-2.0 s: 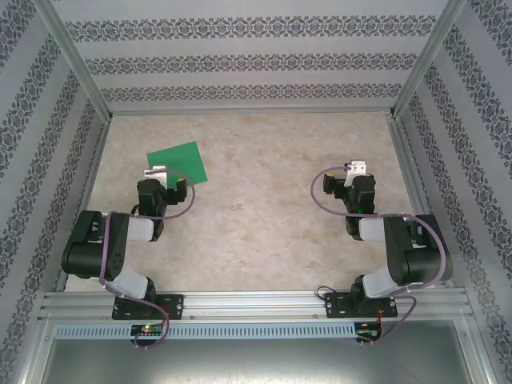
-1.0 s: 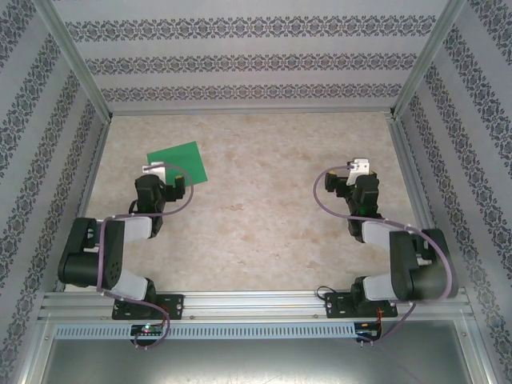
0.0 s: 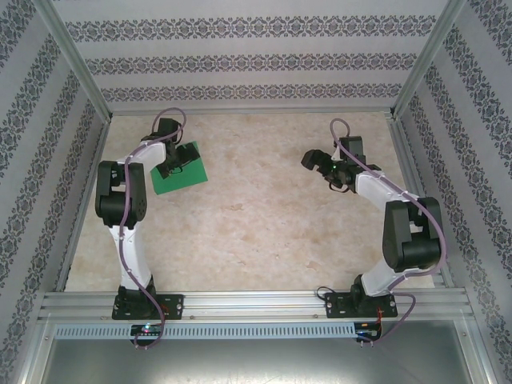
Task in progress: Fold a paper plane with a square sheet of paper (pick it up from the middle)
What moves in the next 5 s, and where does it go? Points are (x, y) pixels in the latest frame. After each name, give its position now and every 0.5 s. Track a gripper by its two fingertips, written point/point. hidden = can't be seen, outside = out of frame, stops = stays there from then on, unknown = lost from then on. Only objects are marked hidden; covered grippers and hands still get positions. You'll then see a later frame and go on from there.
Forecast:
green square paper sheet: (177, 167) (202, 175) (253, 199) (255, 201) stops
robot's left gripper: (172, 171)/(193, 159) (197, 180)/(219, 168) (250, 205)/(269, 196) (240, 216)/(250, 211) (228, 227)/(237, 223) (223, 229)/(230, 226) (233, 222)/(234, 221) (226, 228)/(227, 228) (219, 222)/(223, 220) (189, 206)/(210, 192) (179, 203)/(203, 190)
robot's right gripper: (306, 161)/(326, 174) (304, 162)/(323, 176) (298, 166)/(312, 177) (261, 194)/(265, 196) (261, 199)/(265, 201) (261, 198)/(265, 200) (261, 198)/(265, 200) (261, 198)/(265, 200) (258, 195)/(269, 196) (242, 195)/(268, 191) (245, 204)/(270, 198)

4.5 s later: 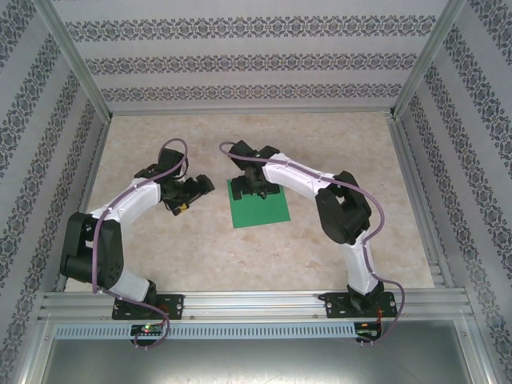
green square paper sheet: (258, 201) (258, 201) (258, 201) (250, 199) (242, 197) (242, 199) (243, 202) stops
robot's left gripper: (189, 206)/(210, 192) (179, 203)/(203, 190) (184, 208)/(206, 194) (187, 210)/(209, 195) (197, 209)/(214, 193) (210, 196)/(220, 185) (230, 201)/(232, 199) (237, 206)/(237, 206) stops
robot's right gripper: (242, 195)/(268, 191) (245, 204)/(271, 198) (248, 205)/(273, 201) (253, 204)/(273, 201) (246, 203)/(252, 204) (234, 195)/(239, 198) (244, 206)/(251, 208) (246, 208)/(251, 210) (246, 204)/(259, 208) (247, 202)/(260, 205) (250, 203)/(262, 205)

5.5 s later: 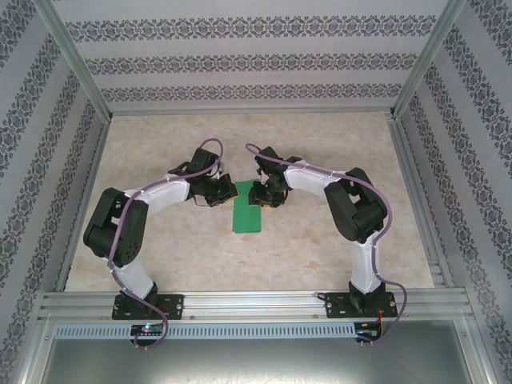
robot's left gripper: (236, 196)/(237, 196) (228, 192)/(229, 191) (229, 193)/(229, 193) (236, 197)/(237, 197) (235, 196)/(235, 196) (237, 198)/(238, 197) (241, 204)/(242, 204) stops
robot's right gripper: (254, 204)/(263, 205) (255, 205)/(264, 206) (255, 205)/(264, 206) (255, 205)/(264, 206) (255, 206)/(264, 207) (255, 206)/(264, 207) (255, 206)/(264, 207) (254, 204)/(264, 206) (256, 197)/(259, 198) (246, 198)/(246, 198) (250, 204)/(250, 204)

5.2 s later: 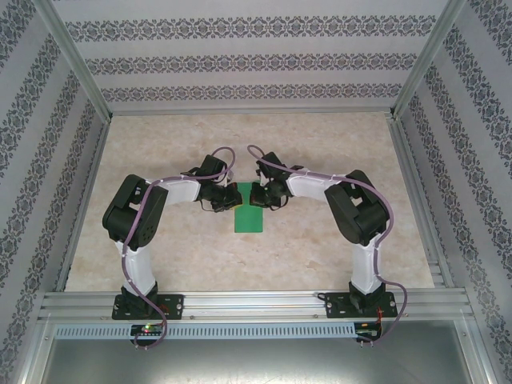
robot's right gripper: (254, 204)/(254, 204) (269, 197)/(269, 197) (253, 199)/(253, 199) (269, 194)/(269, 194) (251, 196)/(251, 196) (275, 188)/(275, 188) (255, 186)/(255, 186) (278, 177)/(278, 177) (252, 203)/(252, 203) (254, 211)/(254, 211) (260, 217)/(260, 217)

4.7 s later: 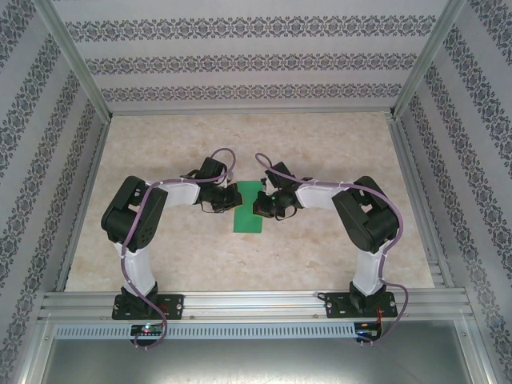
robot's left gripper: (240, 208)/(240, 207) (240, 208)/(240, 207) (240, 208)/(240, 208) (240, 207)/(241, 207) (241, 204)/(242, 204) (240, 205)/(240, 205) (238, 207)/(240, 206) (249, 208)/(250, 208) (256, 216)/(257, 216) stops
robot's right gripper: (255, 213)/(255, 213) (266, 219)/(266, 219) (248, 217)/(248, 217) (258, 231)/(258, 231) (263, 203)/(263, 203) (250, 188)/(250, 188) (256, 192)/(256, 192) (256, 200)/(256, 200) stops

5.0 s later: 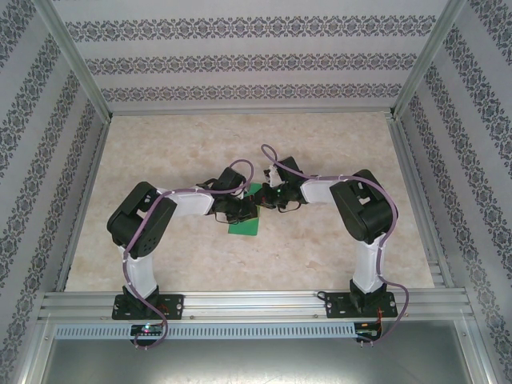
robot's left gripper: (256, 217)/(257, 217) (256, 217)/(256, 217) (256, 217)/(256, 217) (256, 217)/(256, 217) (256, 217)/(256, 217) (260, 211)/(260, 211) (259, 213)/(260, 213) (255, 226)/(256, 226) (252, 235)/(253, 235) (256, 223)/(256, 223) (256, 220)/(256, 219)
robot's right gripper: (254, 203)/(254, 203) (257, 198)/(257, 198) (270, 177)/(270, 177) (254, 188)/(254, 188) stops

